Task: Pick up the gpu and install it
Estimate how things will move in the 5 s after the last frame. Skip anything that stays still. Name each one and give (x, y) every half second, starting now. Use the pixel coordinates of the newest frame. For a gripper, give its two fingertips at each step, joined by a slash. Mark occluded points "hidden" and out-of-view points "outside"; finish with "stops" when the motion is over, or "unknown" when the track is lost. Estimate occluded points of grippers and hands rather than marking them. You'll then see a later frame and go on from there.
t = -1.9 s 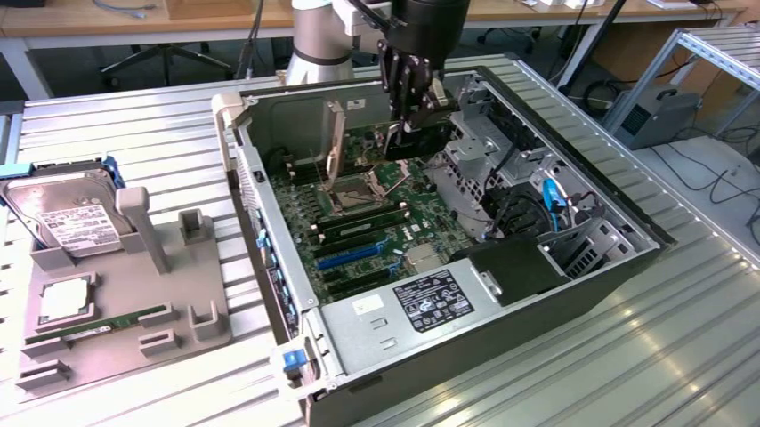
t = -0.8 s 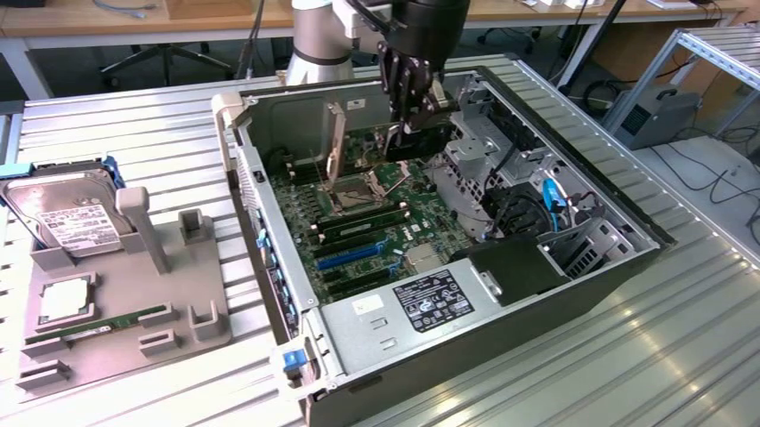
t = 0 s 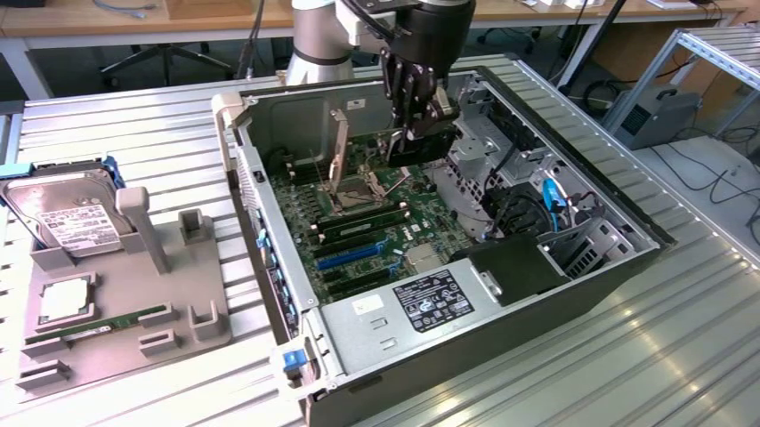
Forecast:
gripper: (400, 137)/(407, 146) (401, 140)/(407, 149) (401, 143)/(407, 152) (401, 144)/(407, 153) (401, 145)/(407, 154) (400, 146)/(407, 156) (401, 148)/(407, 157) stops

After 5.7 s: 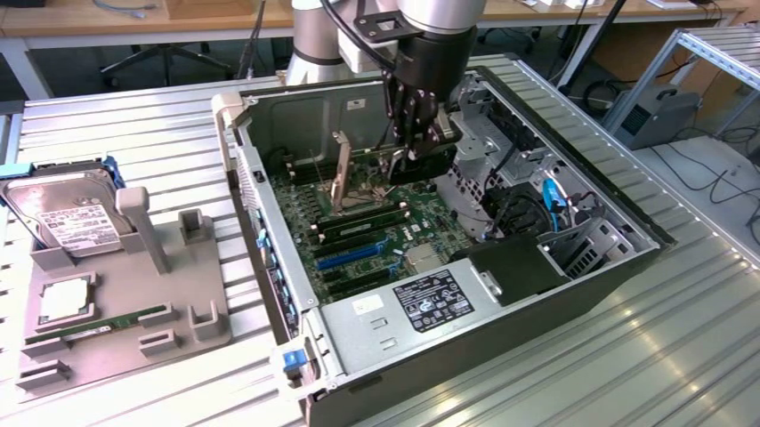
graphics card: (399, 167) (398, 168) (398, 169) (397, 171) (396, 173) (394, 174) (393, 175) (392, 176) (391, 178) stops
gripper: (402, 156)/(408, 165) (402, 156)/(408, 166) (401, 157)/(407, 167) (400, 159)/(406, 169) (399, 162)/(405, 171) (397, 164)/(404, 173) (396, 166)/(403, 175) (395, 167)/(402, 176) (394, 169)/(400, 178) stops

